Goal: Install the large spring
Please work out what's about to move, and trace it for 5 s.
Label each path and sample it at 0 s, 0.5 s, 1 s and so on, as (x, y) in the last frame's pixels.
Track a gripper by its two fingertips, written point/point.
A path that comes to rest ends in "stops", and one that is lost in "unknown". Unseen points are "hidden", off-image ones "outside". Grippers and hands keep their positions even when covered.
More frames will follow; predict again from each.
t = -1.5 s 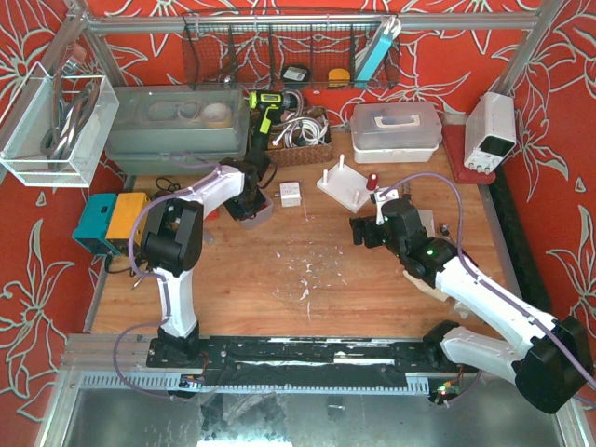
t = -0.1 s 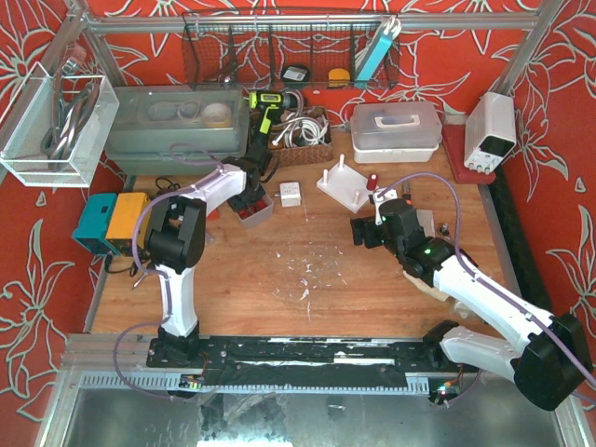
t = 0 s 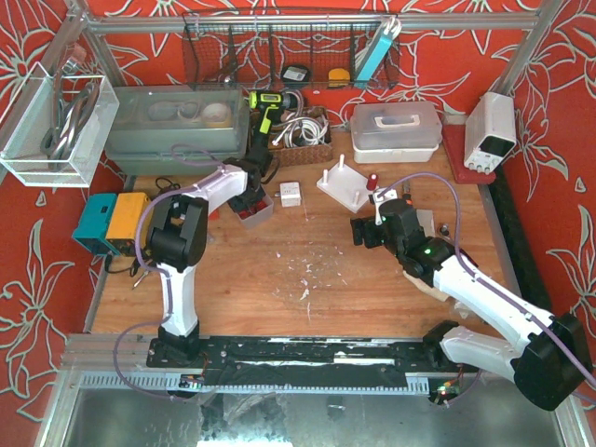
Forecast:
red spring: (242, 213) (241, 212) (240, 211) (239, 210) (245, 213) (247, 214) (247, 214) (263, 215) (286, 218) (308, 222) (318, 232)
robot's left gripper: (237, 205)/(247, 199) (234, 204)/(242, 200) (235, 194)/(239, 192) (232, 184)/(241, 180) (234, 206)/(247, 202) (238, 207)/(247, 204) (237, 205)/(247, 203) (242, 185)/(252, 182) (278, 209)/(287, 212) (307, 226)/(314, 234) (316, 235)/(322, 246)
robot's right gripper: (352, 220)/(387, 212) (354, 219)/(388, 212) (354, 220)/(388, 213) (355, 219)/(389, 212) (356, 217)/(390, 210) (356, 218)/(391, 210) (355, 218)/(390, 211) (355, 218)/(390, 211) (350, 207)/(385, 199) (318, 225)/(338, 214) (305, 229)/(320, 222)

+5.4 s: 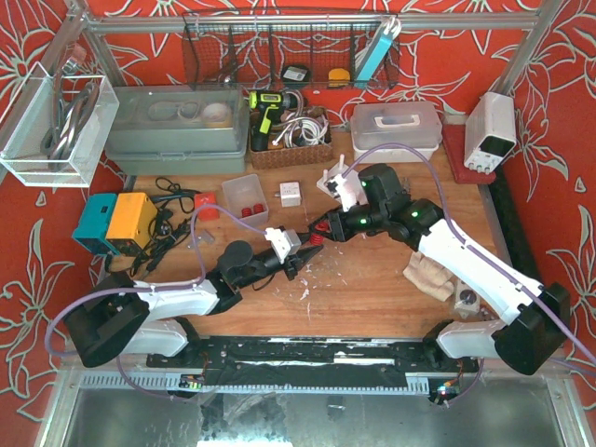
red spring: (319, 233) (344, 210) hidden hidden hidden hidden hidden (342, 162) stops
robot's left gripper: (316, 235)/(322, 246) (288, 217)/(317, 238) (268, 222)/(301, 232) (264, 229)/(294, 245) (269, 231)/(298, 250) (270, 231)/(298, 250) (269, 229)/(298, 249) (259, 223)/(292, 232) (260, 213)/(287, 210) (237, 194)/(251, 190) (242, 202)/(253, 200)
robot's right gripper: (309, 229)/(316, 226) (332, 210)/(342, 206) (347, 175)/(357, 173) (338, 153)/(347, 152) (335, 141)/(345, 140) (337, 148)/(346, 147) (335, 149)/(352, 147) (340, 141)/(368, 140) (350, 209)/(382, 204) (362, 223)/(394, 220) (366, 217)/(399, 215)

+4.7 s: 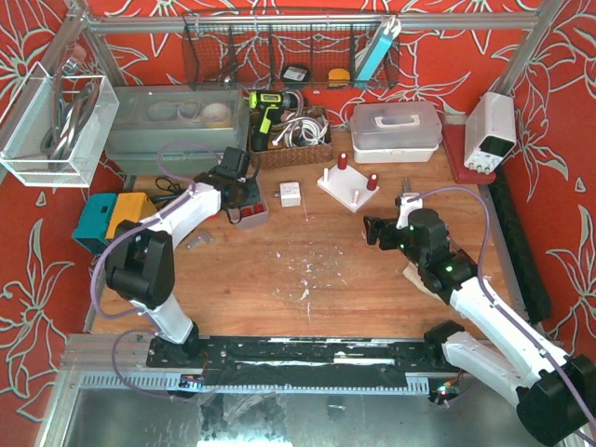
red spring: (246, 212) (246, 212) (246, 212) hidden hidden hidden (285, 208) (301, 235) (317, 261) stops
robot's left gripper: (242, 196)/(252, 194) (242, 205)/(254, 204) (240, 210)/(253, 210) (240, 216)/(253, 216) (242, 215)/(251, 215) (239, 183)/(249, 183) (281, 201)/(291, 209) (307, 246)/(313, 257) (319, 252)/(325, 264) stops
robot's right gripper: (366, 217)/(398, 215) (365, 217)/(398, 216) (365, 217)/(398, 215) (365, 217)/(397, 215) (366, 216)/(399, 214) (367, 215)/(400, 214) (352, 214)/(380, 209) (328, 232)/(345, 225) (316, 257)/(331, 248) (311, 263)/(327, 253) (313, 262)/(321, 258)

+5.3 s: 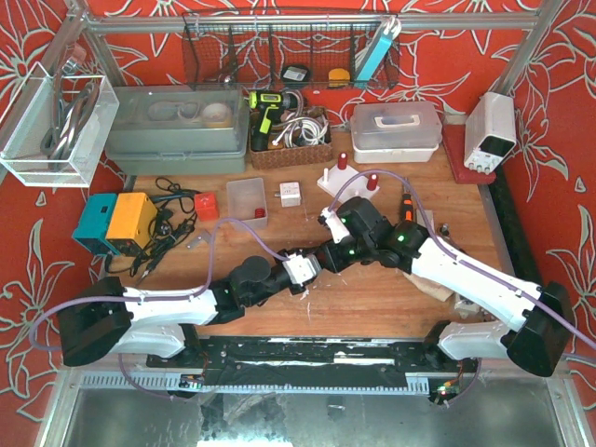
red spring: (317, 259) (334, 230) hidden (359, 190) (358, 190) (357, 193) (356, 197) stops
robot's left gripper: (319, 247)/(327, 263) (301, 237)/(324, 271) (287, 245)/(312, 274) (290, 244)/(315, 273) (290, 243)/(315, 273) (289, 242)/(314, 271) (287, 241)/(313, 270) (267, 217)/(301, 232) (236, 189)/(249, 187) (248, 202)/(256, 201) (253, 211)/(261, 210)
robot's right gripper: (313, 259)/(322, 254) (334, 229)/(344, 225) (353, 194)/(364, 191) (358, 186)/(368, 183) (355, 186)/(365, 184) (354, 189)/(363, 187) (350, 186)/(367, 182) (351, 205)/(384, 199) (343, 227)/(375, 219) (340, 222)/(373, 214) (342, 220)/(375, 212)

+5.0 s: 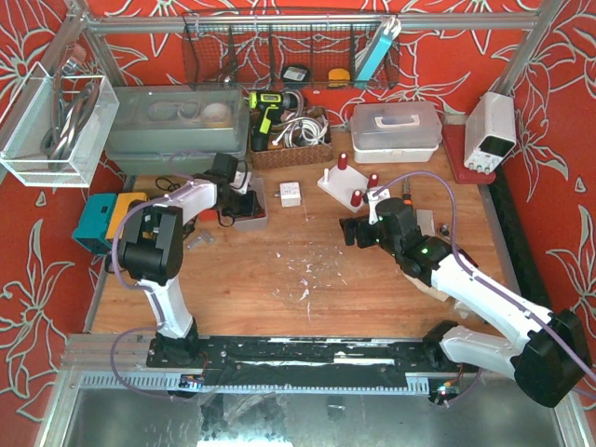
red spring: (260, 213) (258, 213) hidden hidden hidden (289, 217) (309, 262) (306, 268) (305, 267) (305, 267) hidden
robot's left gripper: (253, 212)/(262, 211) (253, 213)/(263, 213) (247, 216)/(260, 216) (250, 215)/(260, 216) (250, 188)/(260, 190) (282, 208)/(290, 214) (311, 258)/(316, 269) (306, 262)/(312, 273) (306, 261)/(312, 272) (303, 255)/(312, 272) (295, 246)/(317, 276)
robot's right gripper: (342, 220)/(375, 212) (342, 219)/(376, 212) (343, 219)/(377, 211) (345, 218)/(378, 211) (348, 216)/(382, 209) (347, 222)/(379, 215) (329, 238)/(348, 229) (307, 265)/(322, 257) (297, 271)/(310, 264) (299, 268)/(307, 263) (323, 211)/(333, 206)

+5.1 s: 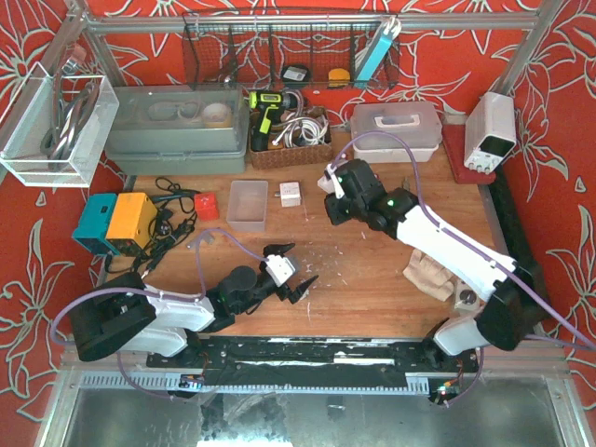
robot's left gripper: (295, 245)/(317, 276) (295, 242)/(317, 273) (294, 241)/(317, 272) (294, 240)/(317, 271) (294, 239)/(317, 271) (294, 240)/(317, 271) (294, 240)/(317, 271) (283, 233)/(310, 260) (239, 211)/(275, 225) (197, 222)/(233, 226) (199, 218)/(233, 223)
robot's right gripper: (326, 203)/(337, 199) (330, 177)/(340, 173) (325, 163)/(334, 159) (324, 164)/(334, 161) (322, 165)/(331, 162) (320, 166)/(332, 162) (321, 165)/(340, 158) (348, 174)/(383, 165) (388, 211)/(426, 204) (412, 213)/(448, 212) (408, 217)/(443, 216)

